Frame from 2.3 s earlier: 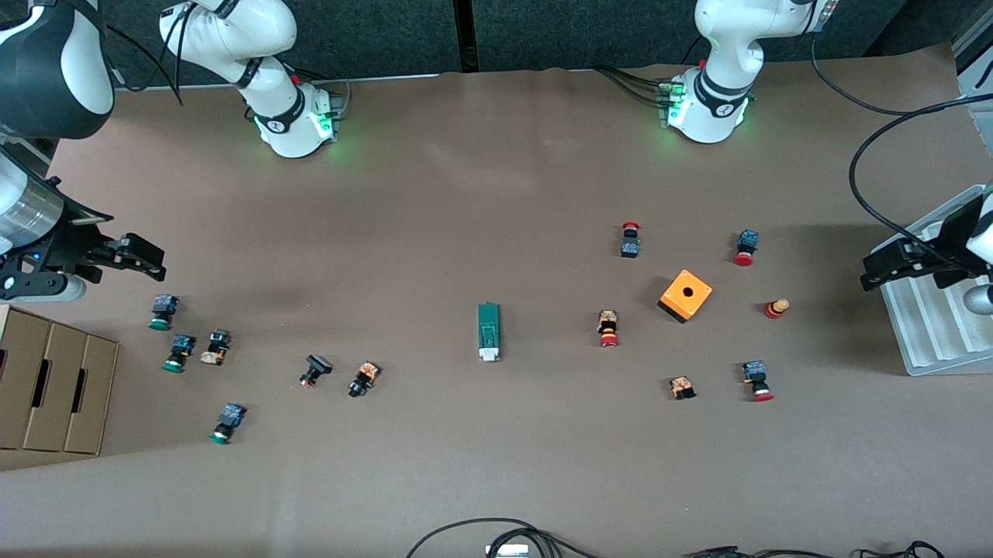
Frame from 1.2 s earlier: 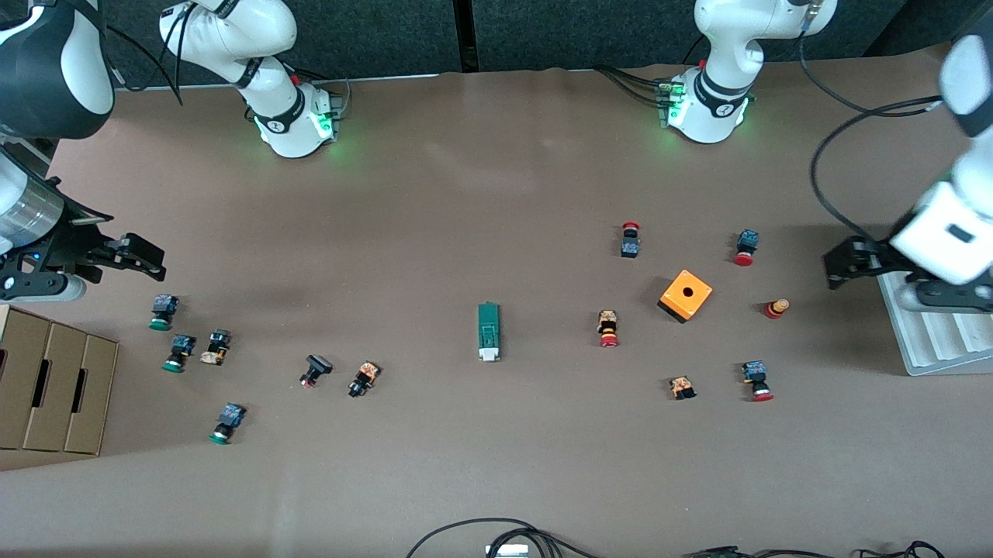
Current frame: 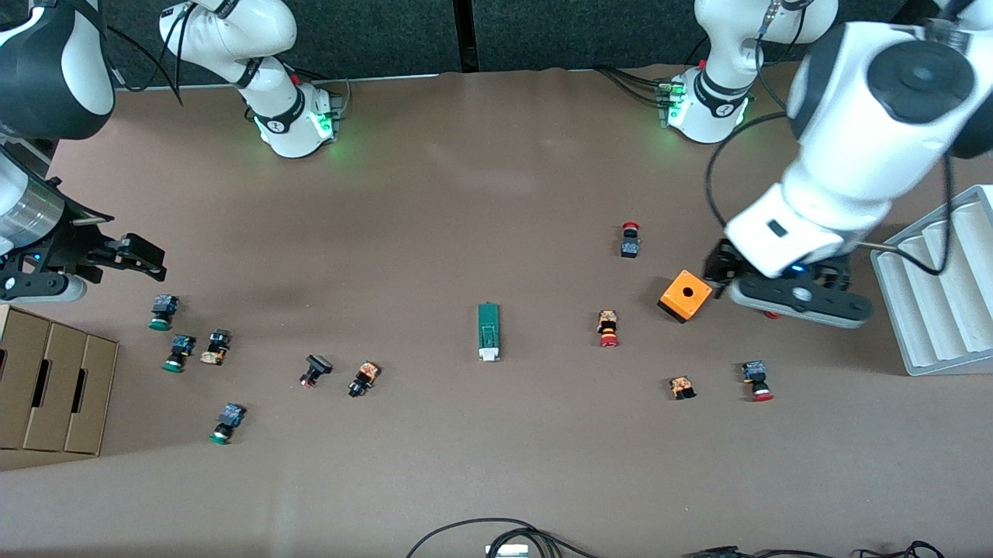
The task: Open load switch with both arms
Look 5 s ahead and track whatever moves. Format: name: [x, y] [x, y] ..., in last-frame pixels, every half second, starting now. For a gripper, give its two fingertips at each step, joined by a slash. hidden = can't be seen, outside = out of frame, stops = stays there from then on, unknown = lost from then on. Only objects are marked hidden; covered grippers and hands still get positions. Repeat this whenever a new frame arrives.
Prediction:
robot's left gripper: [719, 295]/[787, 309] [639, 310]/[707, 320] [573, 319]/[635, 324] [526, 310]/[583, 308] [497, 310]/[549, 307] [477, 313]/[524, 310] [475, 325]/[519, 324] [472, 320]/[514, 318] [464, 319]/[505, 316] [459, 322]/[499, 322] [460, 324]/[501, 324]
robot's right gripper: [102, 279]/[161, 277] [102, 279]/[161, 277] [103, 278]/[161, 276] [103, 278]/[162, 276] [103, 278]/[162, 276] [100, 278]/[159, 277] [126, 296]/[181, 296] [158, 309]/[213, 306] [218, 305]/[266, 314] [299, 317]/[333, 346] [416, 339]/[435, 381]

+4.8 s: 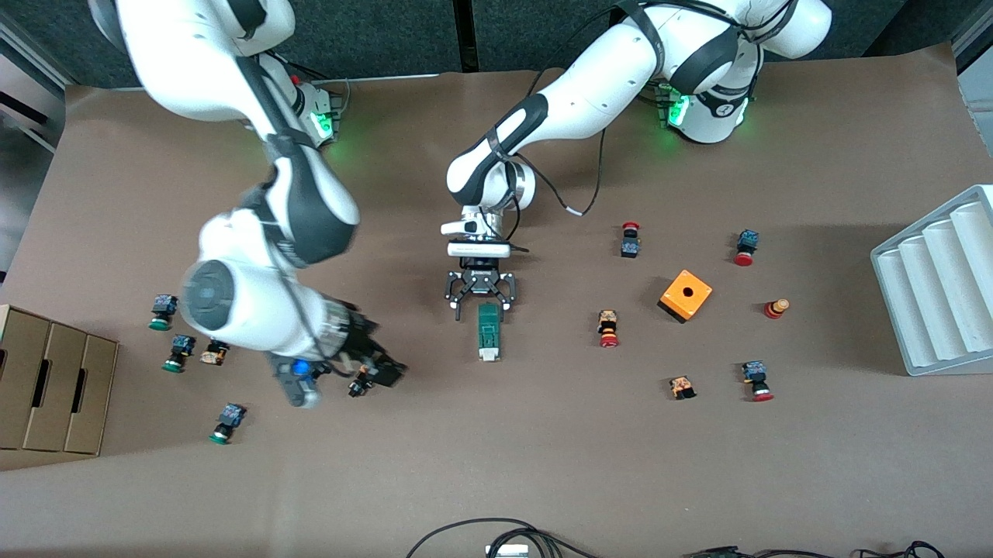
robot's right gripper: [379, 332]/[404, 370] [453, 345]/[468, 387] [458, 340]/[470, 382] [466, 335]/[476, 376] [472, 333]/[481, 371] [483, 336]/[491, 370] [488, 338]/[495, 369] [489, 342]/[494, 365] stops

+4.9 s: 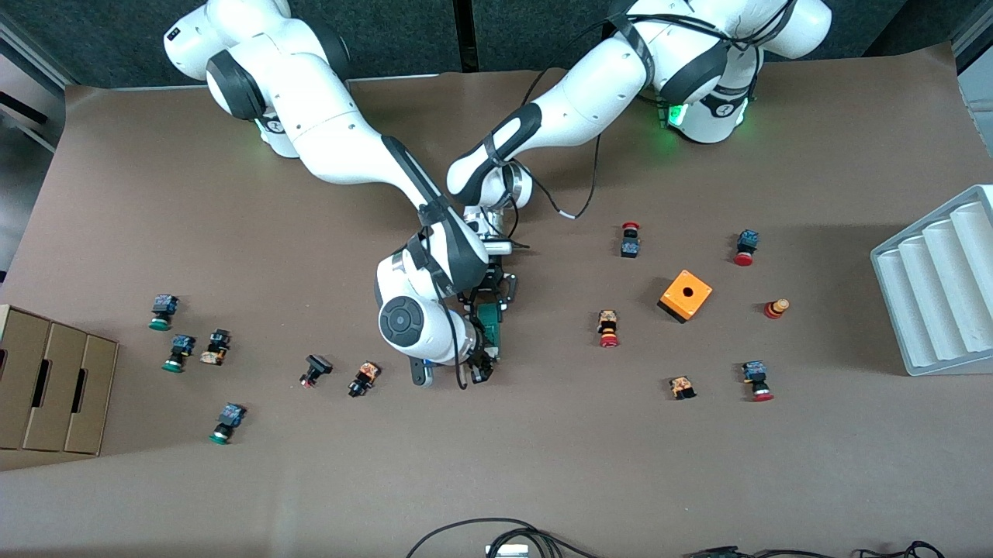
robot's right gripper: [490, 347]/[493, 361] [490, 347]/[493, 360] [489, 343]/[491, 354] [488, 339]/[491, 351] [487, 335]/[490, 347] [487, 334]/[489, 345] [487, 327]/[489, 339] [488, 321]/[490, 333] [489, 315]/[491, 326] stops

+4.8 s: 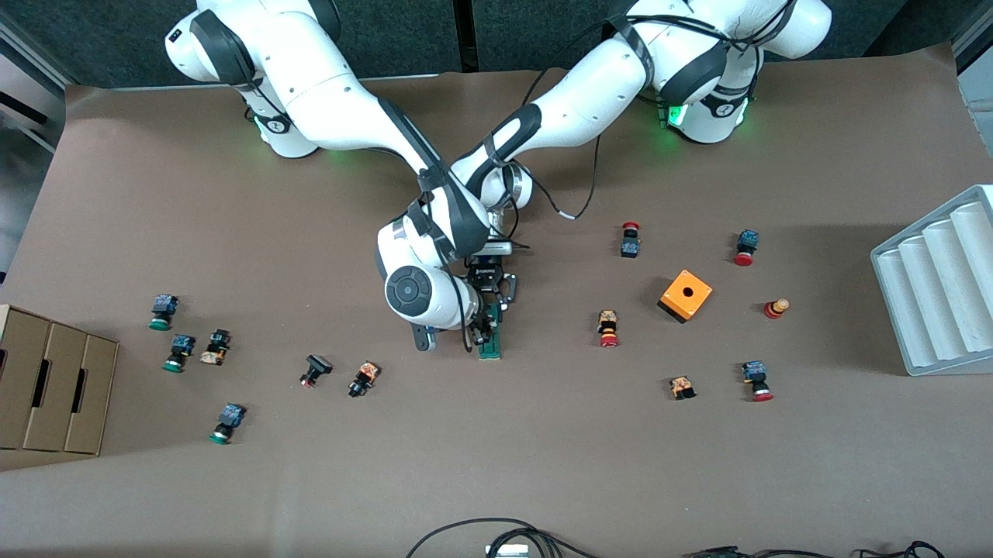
robot's left gripper: [473, 324]/[499, 324] [473, 324]/[499, 324] [473, 324]/[499, 324] [473, 324]/[499, 324] [466, 320]/[505, 319] [463, 321]/[503, 320] [456, 314]/[496, 311] [449, 302]/[491, 298] [441, 277]/[487, 270] [448, 258]/[498, 252] [464, 232]/[521, 229]
robot's right gripper: [488, 310]/[490, 320] [488, 308]/[491, 318] [488, 309]/[491, 319] [488, 309]/[491, 320] [478, 315]/[482, 333] [406, 320]/[423, 359] [283, 300]/[317, 330] [135, 274]/[183, 282] [83, 271]/[133, 272] [68, 271]/[124, 273] [65, 282]/[122, 283]

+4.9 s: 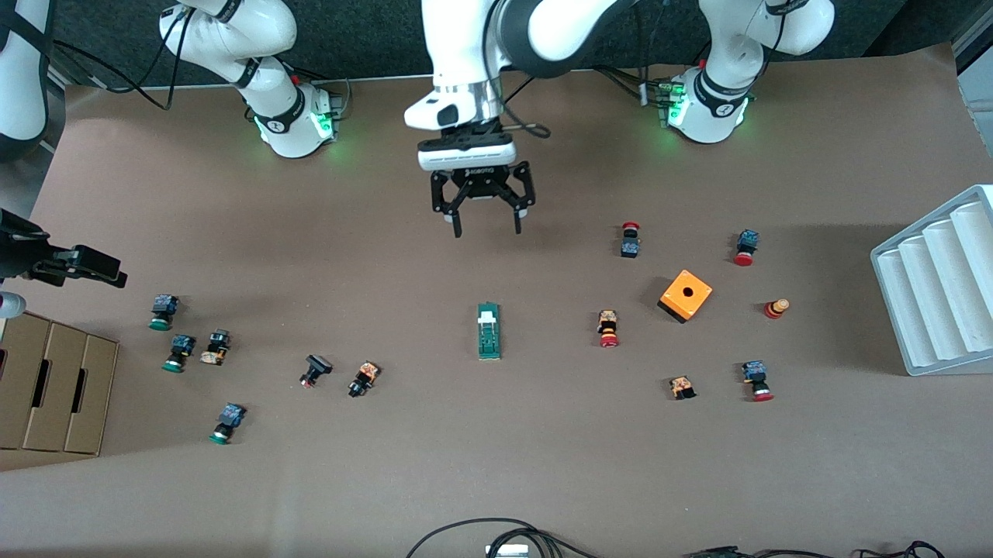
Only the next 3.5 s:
robot's left gripper: [461, 237]/[516, 233] [506, 222]/[571, 224] [594, 228]/[665, 233] [731, 265]/[801, 265] [822, 282]/[885, 272] [825, 285]/[887, 277] [786, 290]/[846, 285] [803, 282]/[865, 276]

